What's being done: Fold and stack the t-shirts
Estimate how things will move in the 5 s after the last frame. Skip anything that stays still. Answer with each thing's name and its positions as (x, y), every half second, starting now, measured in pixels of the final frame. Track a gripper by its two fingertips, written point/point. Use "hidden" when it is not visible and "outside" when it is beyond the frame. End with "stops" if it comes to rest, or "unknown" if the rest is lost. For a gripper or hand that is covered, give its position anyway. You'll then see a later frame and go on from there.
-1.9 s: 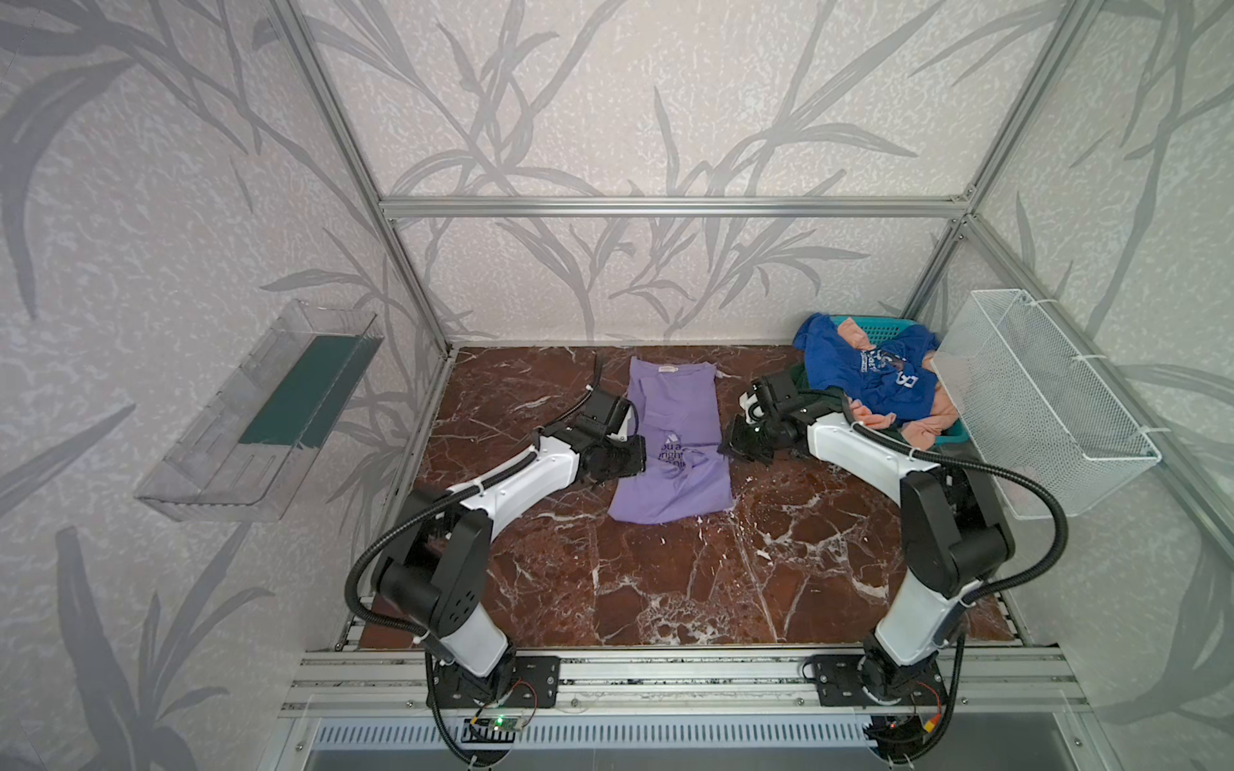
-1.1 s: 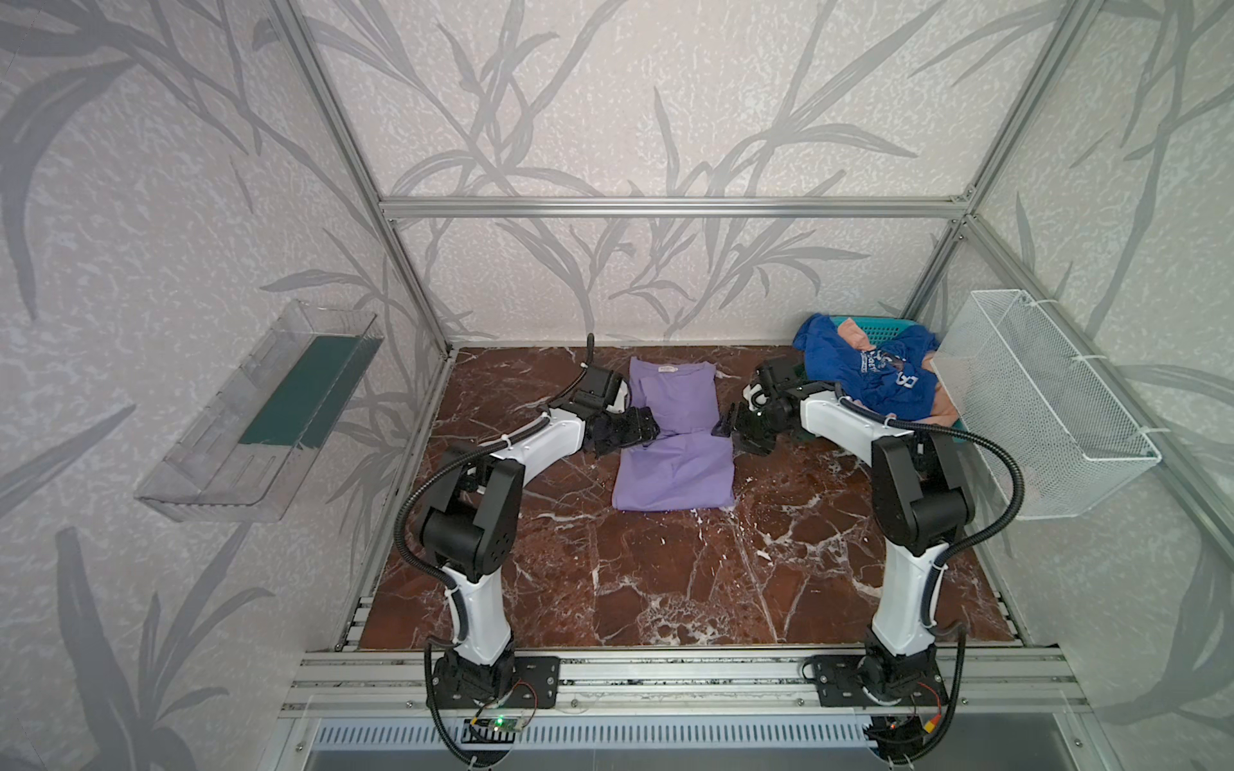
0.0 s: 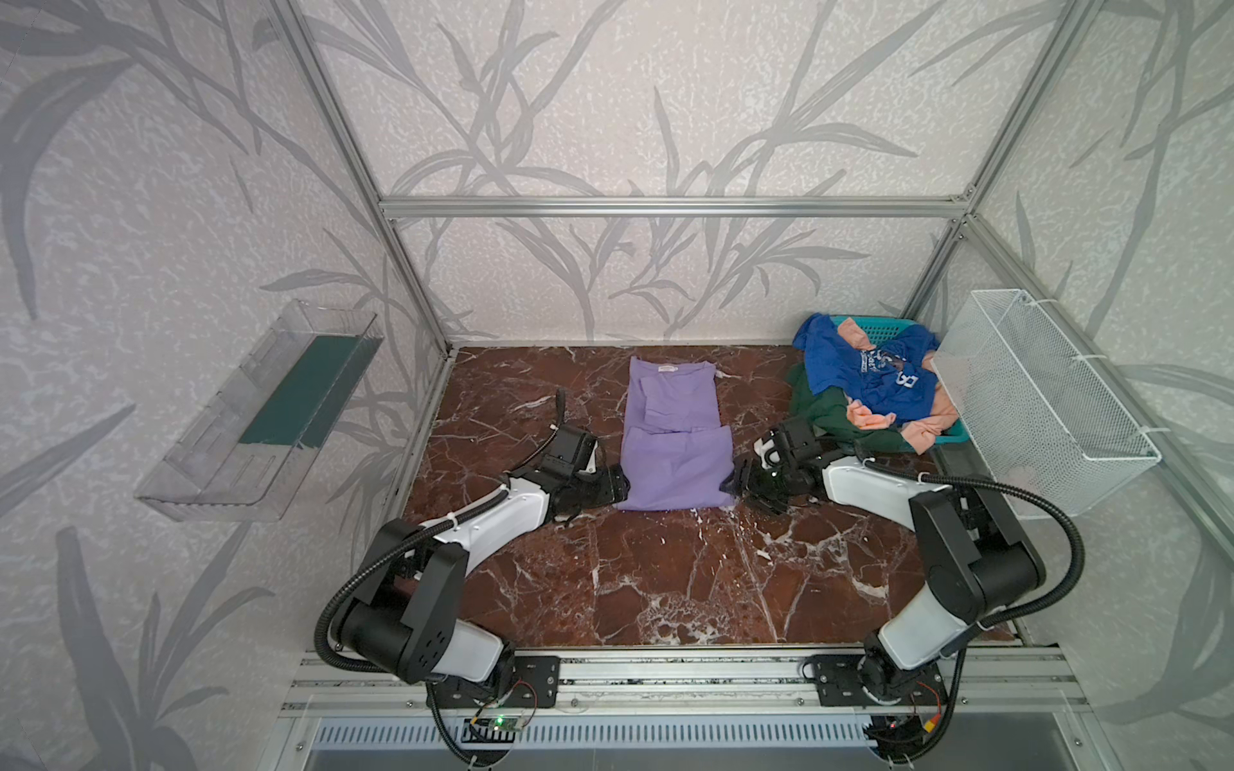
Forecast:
purple t-shirt: (675, 439) (675, 439) (675, 439) (675, 441) (678, 455) (685, 478) (688, 488) (690, 489) (692, 468) (690, 442) (690, 439)
robot's left gripper: (597, 496)/(629, 487) (606, 506)/(634, 496) (613, 510)/(631, 503) (624, 510)/(625, 509) (622, 509)/(623, 509) (611, 511)/(612, 511) (618, 503)/(619, 503) (630, 468)/(631, 468) (642, 429)/(642, 429) (645, 397)/(661, 394) (616, 407)/(654, 401)
robot's right gripper: (721, 488)/(743, 502) (716, 490)/(734, 503) (716, 493)/(723, 499) (720, 498)/(721, 499) (732, 495)/(734, 496) (747, 504)/(748, 505) (747, 508)/(748, 508) (747, 487)/(748, 487) (742, 447)/(744, 448) (731, 408)/(745, 420) (739, 403)/(770, 424)

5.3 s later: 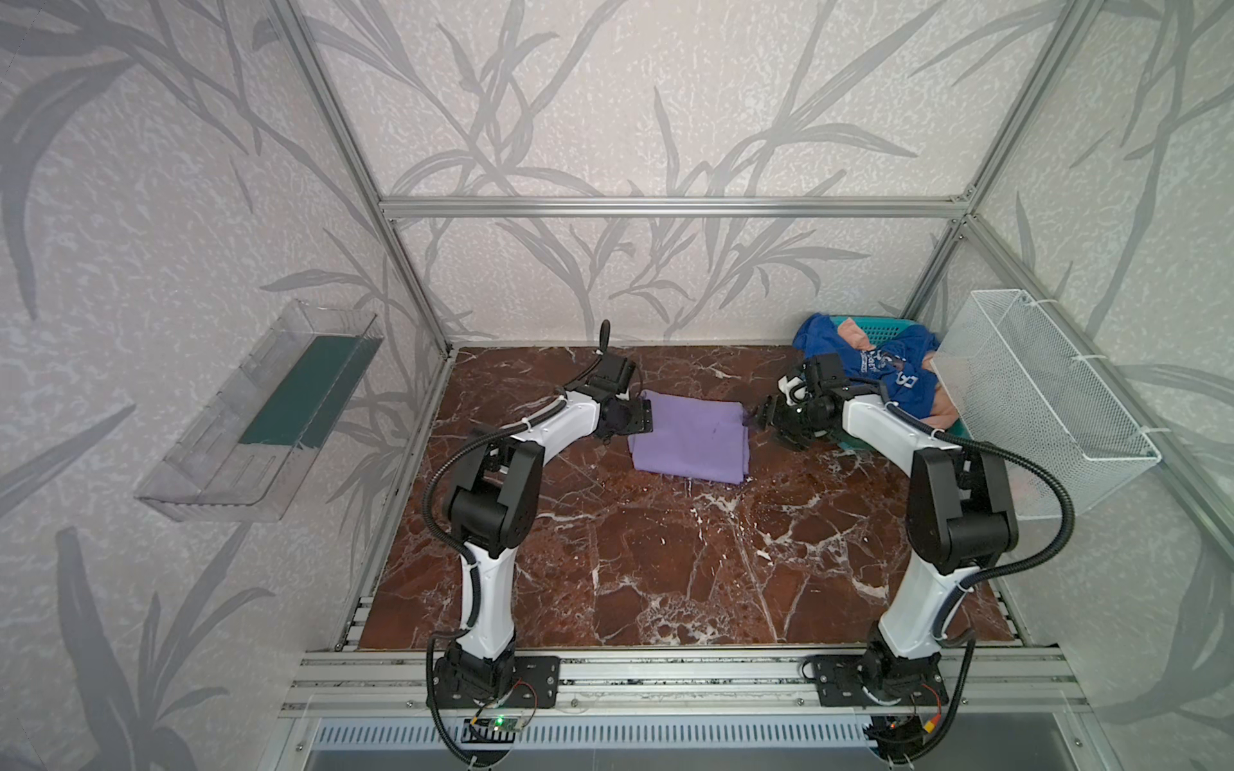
purple t-shirt: (690, 438) (690, 438) (678, 429) (652, 418) (611, 405) (557, 396) (519, 393) (507, 391) stops
robot's left gripper: (617, 427)/(651, 422) (626, 436)/(649, 432) (632, 433)/(649, 430) (634, 420)/(635, 419) (565, 406)/(566, 406) (510, 394)/(511, 394) (467, 388)/(468, 388) (444, 386)/(477, 389) (438, 390)/(474, 389) (465, 414)/(503, 405) (474, 438)/(514, 426)
robot's right gripper: (744, 423)/(767, 438) (729, 413)/(740, 420) (733, 414)/(739, 417) (727, 412)/(749, 424) (741, 420)/(775, 437) (763, 432)/(800, 447) (779, 443)/(818, 458) (783, 439)/(823, 455) (794, 431)/(835, 447) (799, 450)/(841, 463) (805, 452)/(851, 460)

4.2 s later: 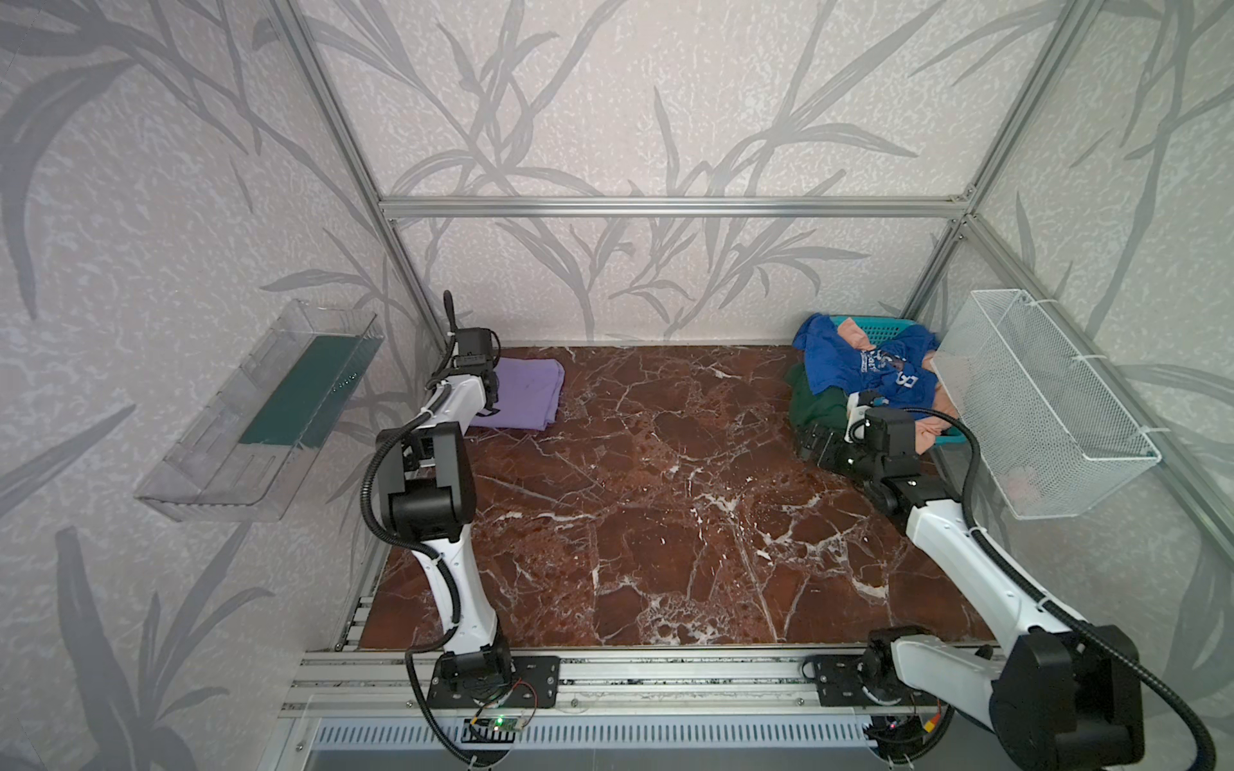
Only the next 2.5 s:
robot's left gripper: (440, 392)/(477, 389) (469, 438)/(506, 427) (474, 445)/(518, 433) (484, 448)/(531, 440) (489, 466)/(535, 460) (486, 449)/(532, 442)
robot's right gripper: (797, 432)/(838, 448) (801, 448)/(846, 457) (803, 458)/(848, 466) (802, 456)/(849, 457) (801, 446)/(848, 447) (796, 448)/(843, 445)

